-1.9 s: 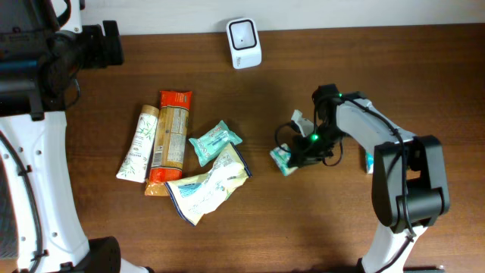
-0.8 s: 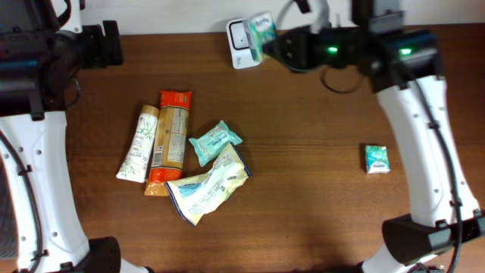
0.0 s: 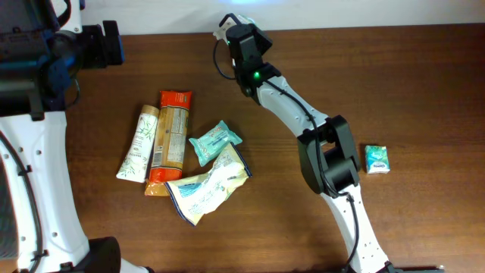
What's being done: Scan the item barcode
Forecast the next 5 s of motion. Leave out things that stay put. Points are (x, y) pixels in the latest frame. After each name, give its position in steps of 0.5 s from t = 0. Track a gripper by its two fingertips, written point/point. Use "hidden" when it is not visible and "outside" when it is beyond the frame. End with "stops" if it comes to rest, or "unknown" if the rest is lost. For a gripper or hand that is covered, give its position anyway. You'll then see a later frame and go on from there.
small teal tissue pack: (244, 24) hidden (358, 152) (358, 152) (358, 152) hidden hidden hidden hidden (358, 152) (358, 152)
pale yellow snack bag: (210, 186) (210, 186) (210, 186) (210, 186) (210, 186) (210, 186) (214, 186) (221, 188) (237, 187) (259, 185) (266, 177)
robot's right gripper: (254, 30)/(254, 30) (269, 37)/(270, 37) (354, 133)/(354, 133) (330, 115)/(357, 118) (230, 153)/(256, 148) (221, 155)/(239, 152) (230, 180)/(230, 180) (237, 185)/(259, 184) (188, 159)/(209, 149) (217, 202)/(238, 188) (277, 117)/(303, 112)

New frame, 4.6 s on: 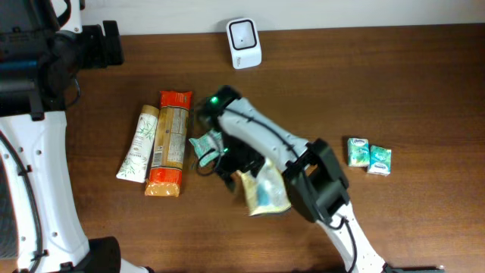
pale yellow snack bag: (264, 184) (267, 176) (270, 167) (271, 162) (270, 159) (269, 156) (266, 142) (274, 95) (275, 51) (269, 41) (268, 25)
teal wet wipes packet: (214, 143) (212, 144) (211, 144) (209, 144) (208, 144) (207, 143) stops
robot's right gripper: (232, 191)/(253, 178) (287, 127)/(315, 125) (269, 185)/(289, 185) (291, 155)/(321, 165) (278, 163)/(296, 173) (287, 146)/(306, 158) (276, 158)/(277, 159) (305, 98)/(305, 98) (283, 29)/(283, 29) (269, 30)/(269, 30) (269, 22)/(269, 21)

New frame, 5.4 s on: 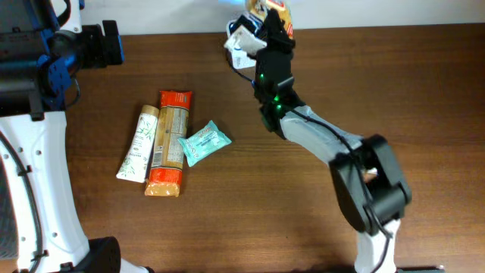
pale yellow snack bag: (271, 15) (382, 59) (407, 112) (394, 134) (395, 130) stops
teal wet wipes packet: (204, 143) (204, 143) (204, 143) (204, 143) (204, 143) (204, 144) (217, 152) (248, 146) (288, 129) (293, 125) (293, 125)
robot's right gripper: (272, 13)/(272, 13) (348, 60)/(348, 60) (425, 127)/(425, 127) (397, 105)/(420, 118) (202, 125)/(227, 115) (196, 132)/(221, 132) (217, 138)/(217, 138) (220, 131)/(220, 130) (305, 87)/(305, 87) (264, 114)/(284, 101) (266, 112)/(286, 111)

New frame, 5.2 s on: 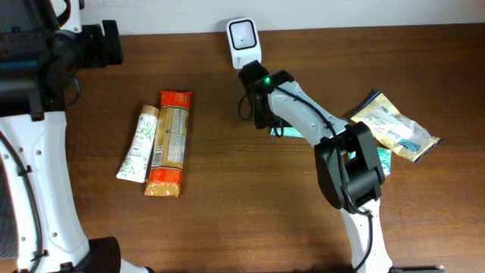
teal wet wipes packet: (293, 125) (293, 124) (297, 127) (301, 131) (298, 137) (297, 138) (283, 139) (272, 139) (268, 138) (265, 140) (262, 144)
robot's right gripper: (269, 122)/(289, 121) (281, 121)/(282, 121) (277, 130)/(294, 123) (294, 133)/(294, 133) (274, 122)/(291, 122) (307, 131)/(319, 133) (295, 143)/(295, 143) (289, 111)/(303, 110) (277, 136)/(288, 137) (280, 123)/(281, 123) (267, 129)/(272, 129)

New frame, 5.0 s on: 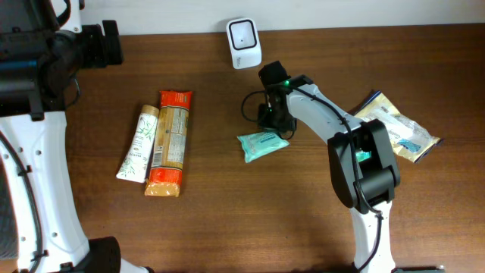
teal wet wipes packet: (262, 144) (283, 135) (303, 115) (297, 119) (283, 139) (277, 154) (276, 158) (269, 160) (259, 165) (254, 166) (259, 162)
robot's right gripper: (267, 129)/(272, 129) (309, 110)/(309, 110) (306, 102)/(306, 102) (297, 106)/(297, 106) (266, 131)/(273, 124) (234, 149)/(240, 142) (273, 131)/(288, 125) (277, 168)/(277, 168) (254, 153)/(254, 153) (246, 174)/(249, 174) (236, 152)/(255, 145)

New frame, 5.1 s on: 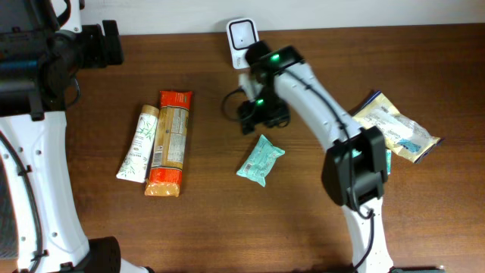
teal wet wipes packet: (260, 161) (260, 161) (269, 119) (280, 74) (268, 49) (257, 25) (248, 6) (248, 8) (279, 59) (343, 110) (385, 131)
robot's left gripper: (67, 34)/(119, 32) (67, 34)/(119, 32) (67, 34)/(119, 32) (67, 34)/(119, 32) (67, 34)/(119, 32) (67, 34)/(119, 32) (67, 34)/(119, 32) (67, 34)/(119, 32) (70, 45)/(122, 43) (78, 72)/(127, 69) (78, 72)/(127, 70)
robot's right gripper: (245, 132)/(267, 126) (261, 155)/(276, 151) (256, 147)/(256, 147) (296, 72)/(296, 72) (259, 23)/(259, 22) (243, 2)/(243, 2) (253, 5)/(254, 5) (250, 6)/(250, 6) (283, 23)/(283, 22) (364, 99)/(365, 99) (391, 124)/(407, 131)

